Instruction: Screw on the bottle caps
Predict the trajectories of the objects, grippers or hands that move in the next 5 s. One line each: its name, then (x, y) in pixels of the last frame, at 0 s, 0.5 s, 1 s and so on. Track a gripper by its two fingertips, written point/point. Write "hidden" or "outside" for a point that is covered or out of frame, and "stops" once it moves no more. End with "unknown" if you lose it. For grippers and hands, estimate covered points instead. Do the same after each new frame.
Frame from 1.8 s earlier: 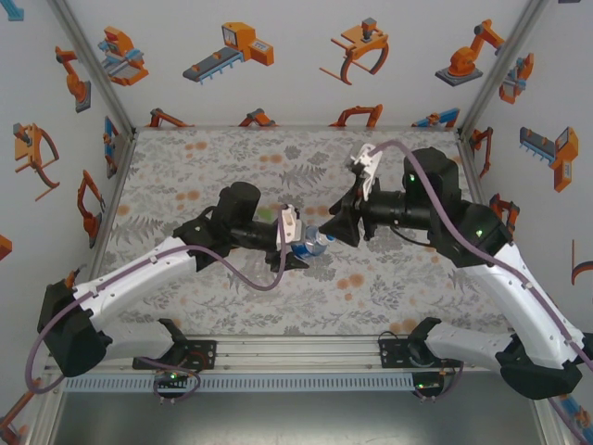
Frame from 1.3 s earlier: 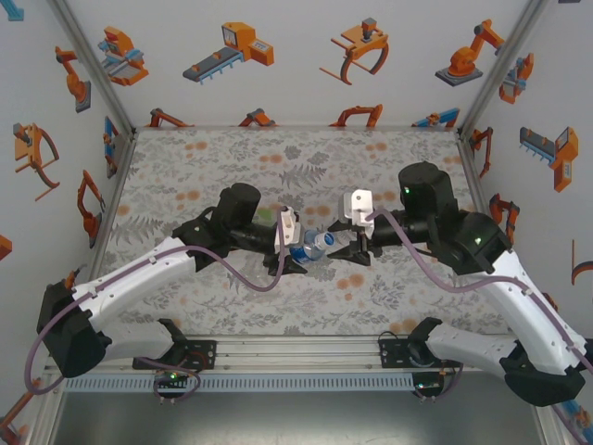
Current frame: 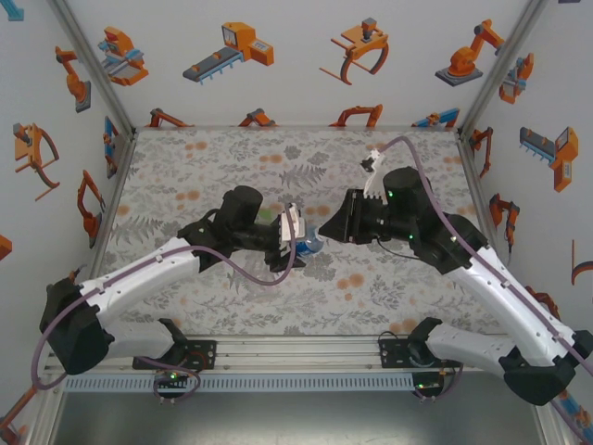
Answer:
robot's right gripper: (325, 212)/(333, 212) (330, 202)/(345, 208) (321, 222)/(330, 201) (321, 246)/(321, 220) (318, 249)/(318, 229) (316, 236)/(318, 224) (324, 212)/(332, 215) (326, 200)/(341, 201) (324, 212)/(332, 194) (320, 239)/(321, 216) (318, 244)/(318, 228)

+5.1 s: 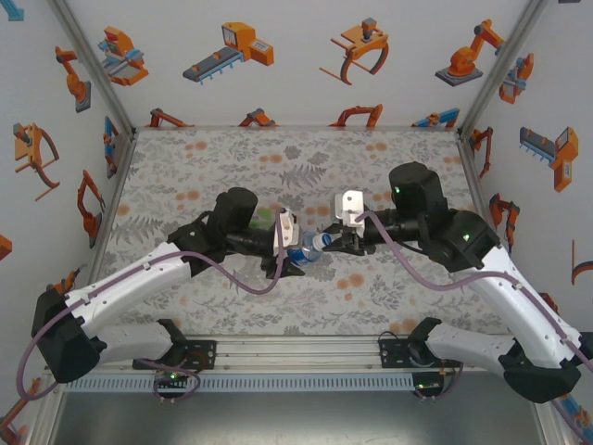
blue and white bottle cap: (323, 241) (318, 233) (324, 234) (330, 238) (329, 241) (324, 236) (320, 225) (324, 229) (323, 238) (322, 240) (319, 236)
robot's left gripper: (313, 244)/(311, 268) (308, 238)/(309, 261) (315, 235)/(316, 258) (319, 241)/(317, 264) (319, 244)/(316, 268) (315, 242)/(313, 265) (309, 228)/(312, 250) (316, 232)/(316, 255) (315, 241)/(312, 265) stops
robot's right gripper: (317, 242)/(317, 229) (318, 214)/(326, 213) (326, 204)/(340, 205) (326, 240)/(331, 215) (322, 247)/(325, 227) (320, 220)/(321, 219) (329, 203)/(336, 206) (319, 209)/(331, 196) (319, 245)/(320, 221) (316, 246)/(316, 227) (314, 230)/(318, 218)

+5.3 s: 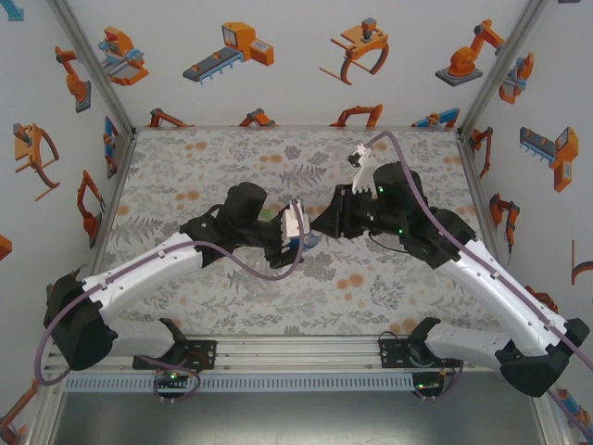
blue-label plastic bottle: (300, 241) (303, 235) (306, 230) (312, 225) (339, 217) (356, 194) (357, 181) stops
blue and white bottle cap: (316, 228) hidden hidden hidden hidden hidden hidden hidden (361, 160) stops
robot's left gripper: (312, 232)/(313, 255) (313, 223)/(316, 245) (311, 219)/(316, 240) (312, 214)/(318, 238) (288, 188)/(302, 211) (252, 192)/(274, 204) (238, 210)/(261, 217) (236, 212)/(259, 218) (232, 217)/(256, 219) (242, 247)/(268, 246) (248, 270)/(273, 267)
robot's right gripper: (316, 206)/(324, 205) (318, 198)/(330, 204) (319, 195)/(330, 200) (321, 193)/(331, 197) (347, 192)/(359, 194) (358, 163)/(369, 163) (355, 146)/(365, 145) (352, 148)/(365, 147) (354, 143)/(369, 142) (363, 145)/(380, 145) (364, 157)/(380, 157)

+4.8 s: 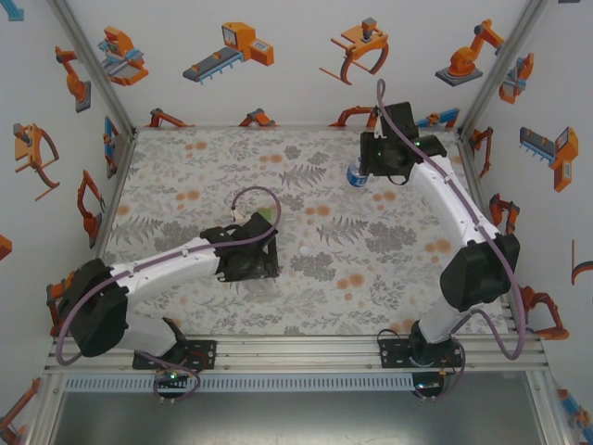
clear unlabeled plastic bottle: (261, 277) (261, 277) (262, 261) (294, 221) (313, 203) (312, 202) (309, 201) (306, 202) (299, 201) (286, 200) (275, 205)
robot's left gripper: (246, 262)/(272, 258) (252, 277)/(272, 274) (258, 264)/(277, 263) (292, 227)/(306, 235) (320, 211)/(324, 227) (321, 207)/(325, 223) (315, 203)/(318, 227) (312, 208)/(314, 226) (309, 206)/(312, 223) (289, 200)/(294, 217) (277, 207)/(284, 224)
robot's right gripper: (363, 156)/(379, 156) (363, 160)/(380, 161) (363, 159)/(379, 161) (342, 178)/(356, 178) (329, 189)/(346, 186) (315, 187)/(328, 185) (313, 184)/(324, 179) (308, 187)/(318, 180) (311, 186)/(324, 177) (329, 182)/(349, 175) (323, 209)/(343, 207)

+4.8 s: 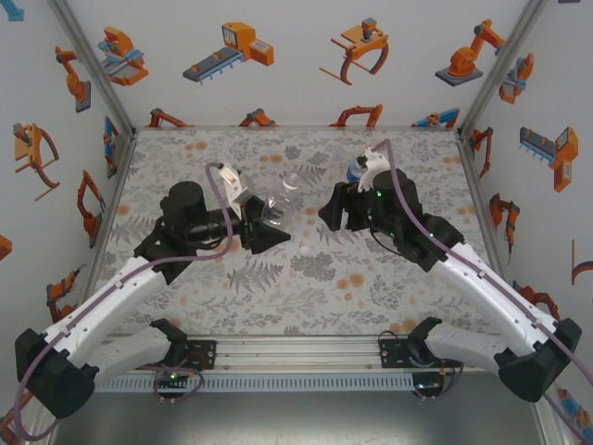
clear unlabeled plastic bottle: (279, 203) (270, 208) (264, 212) (261, 212) (262, 211) (271, 208) stops
robot's left gripper: (282, 205)/(288, 223) (271, 209)/(279, 226) (263, 212)/(272, 229) (261, 212)/(271, 229) (262, 212)/(272, 228) (272, 211)/(281, 227) stops
robot's right gripper: (326, 196)/(347, 193) (316, 226)/(333, 225) (295, 233)/(310, 231) (296, 238)/(309, 236) (304, 240)/(315, 239) (330, 262)/(341, 262) (331, 262)/(344, 262) (330, 261)/(342, 260) (329, 264)/(342, 263) (328, 265)/(341, 264) (326, 259)/(339, 259)

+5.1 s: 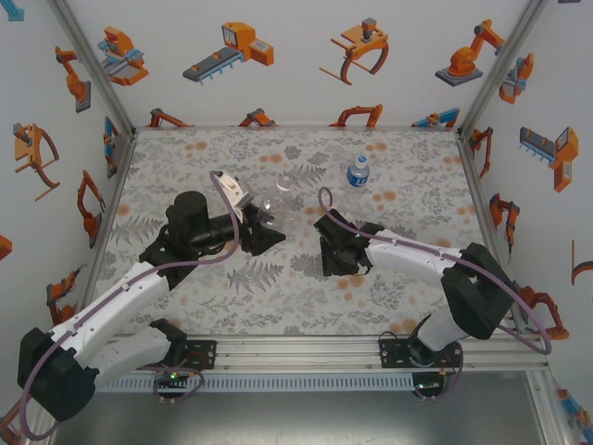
robot's right gripper: (326, 260)/(339, 259) (326, 261)/(338, 261) (326, 261)/(339, 261) (325, 259)/(339, 258) (325, 261)/(340, 260) (326, 263)/(340, 262) (328, 262)/(334, 263) (321, 252)/(327, 256) (332, 247)/(340, 253) (322, 240)/(336, 238) (312, 258)/(323, 250)

